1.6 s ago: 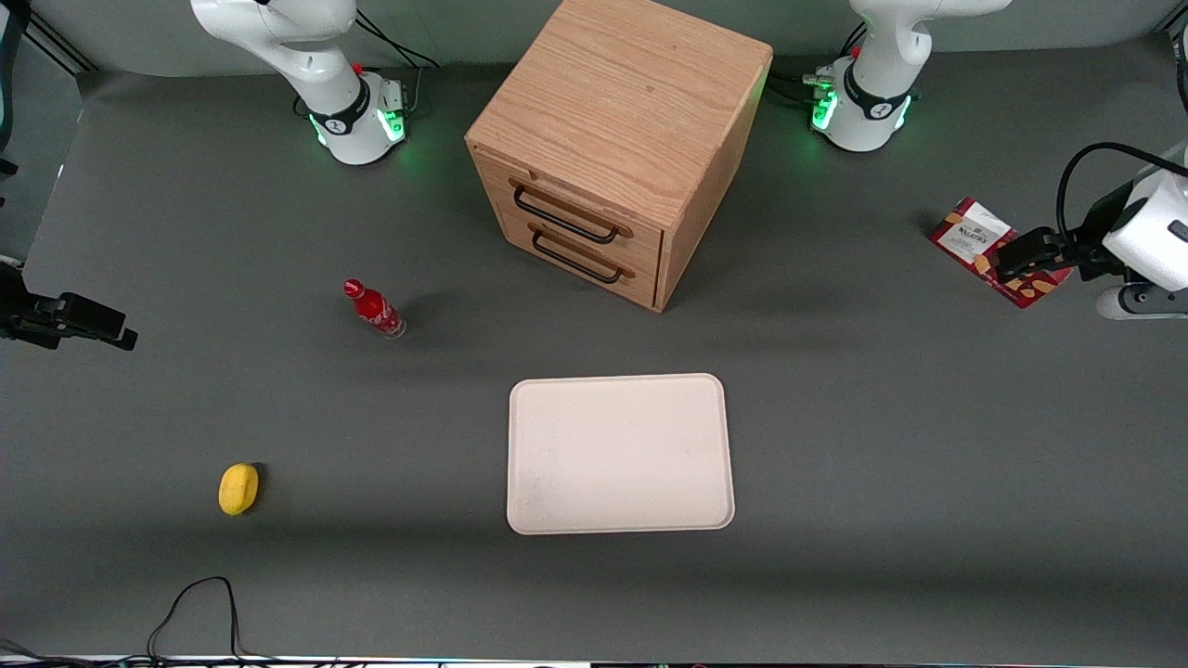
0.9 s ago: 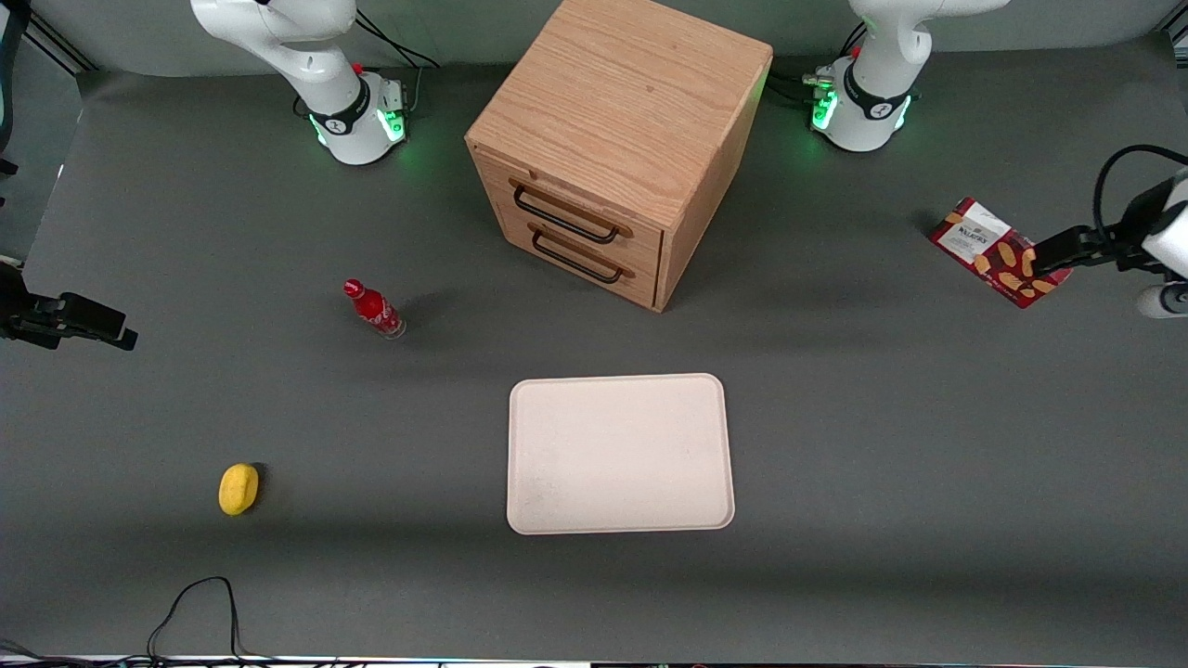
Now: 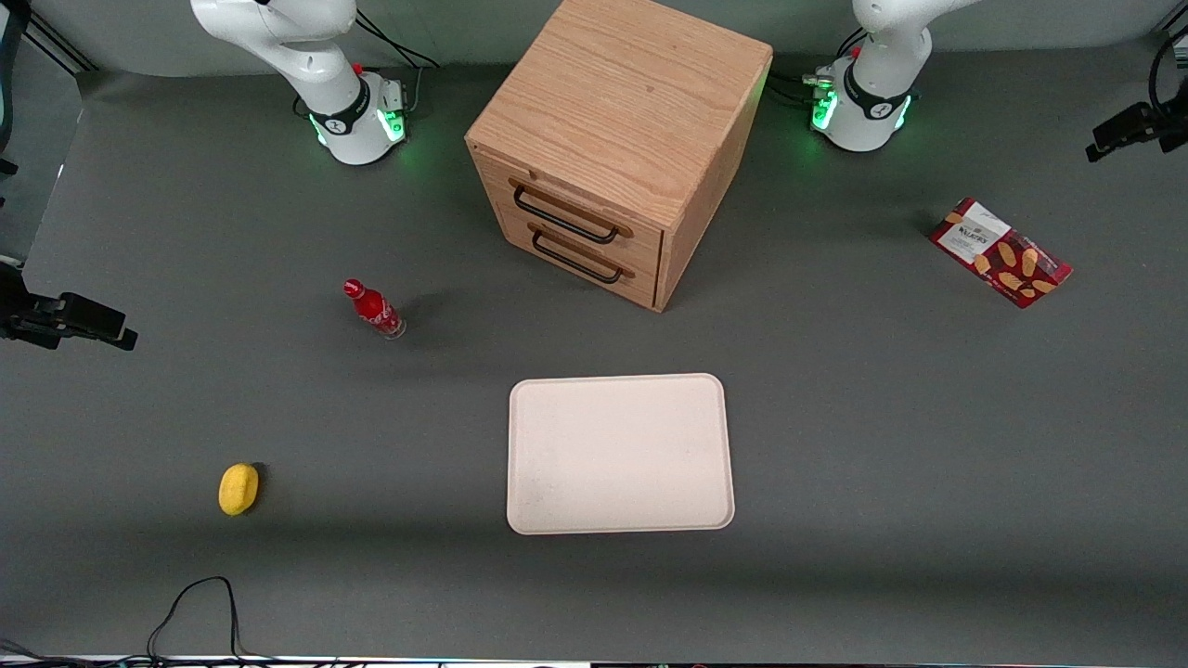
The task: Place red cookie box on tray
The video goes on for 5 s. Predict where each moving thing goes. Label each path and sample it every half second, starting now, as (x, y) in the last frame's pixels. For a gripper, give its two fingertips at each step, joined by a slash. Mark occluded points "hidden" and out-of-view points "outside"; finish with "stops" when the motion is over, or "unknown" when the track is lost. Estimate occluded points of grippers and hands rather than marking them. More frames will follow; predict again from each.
red cookie box: (1001, 252) (1001, 252) (1001, 252) (1001, 252) (1001, 252) (1001, 252) (1000, 253) (1000, 256) (1013, 252) (1117, 218) (1181, 219)
gripper: (1091, 155)/(1159, 146) (1107, 131)/(1162, 106) (1096, 170)/(1124, 129) (1039, 219)/(1064, 183) (1001, 258)/(1027, 225) (992, 267)/(1018, 235) (993, 265)/(1016, 238) (1000, 252)/(1002, 249) (1020, 245)/(1021, 244) (1154, 190)/(1155, 189) outside

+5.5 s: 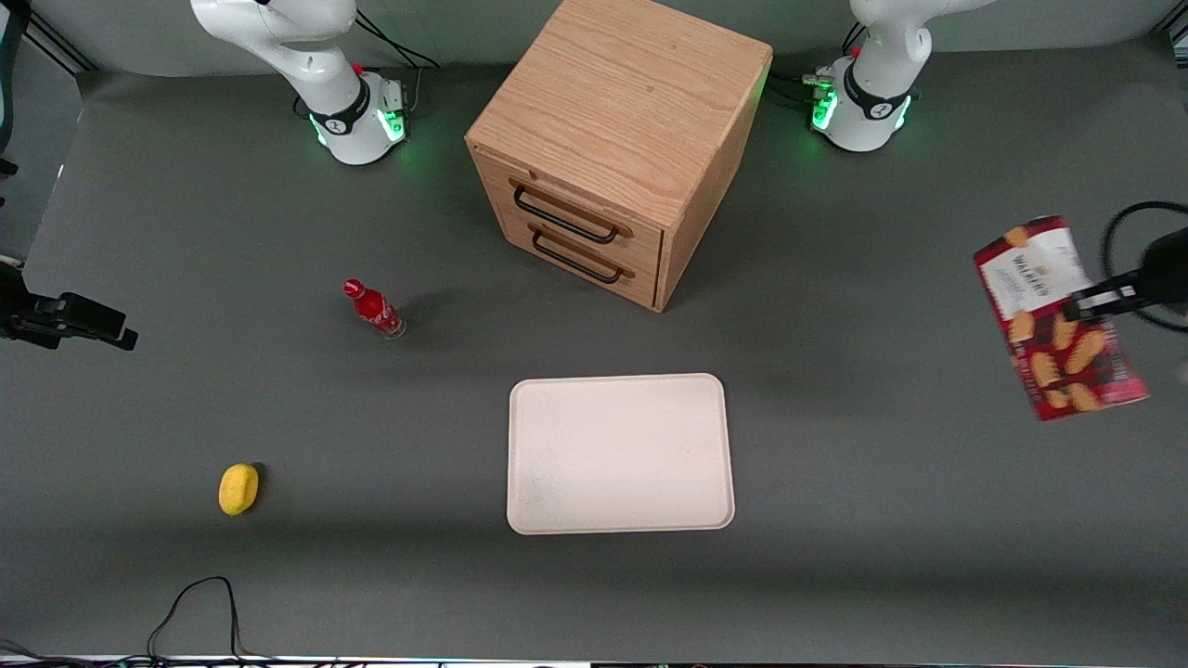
red cookie box: (1060, 317) (846, 350) (733, 341) (718, 417) (705, 443) stops
gripper: (1069, 311)/(1071, 310) (845, 348)/(846, 348) (732, 332)/(734, 332) (717, 413)/(719, 413) (707, 442)/(708, 442) (704, 441)/(710, 441) (696, 428)/(746, 423) (748, 341)/(821, 330) (880, 298)/(957, 286) (949, 281)/(1024, 270) (1015, 287)/(1090, 278)

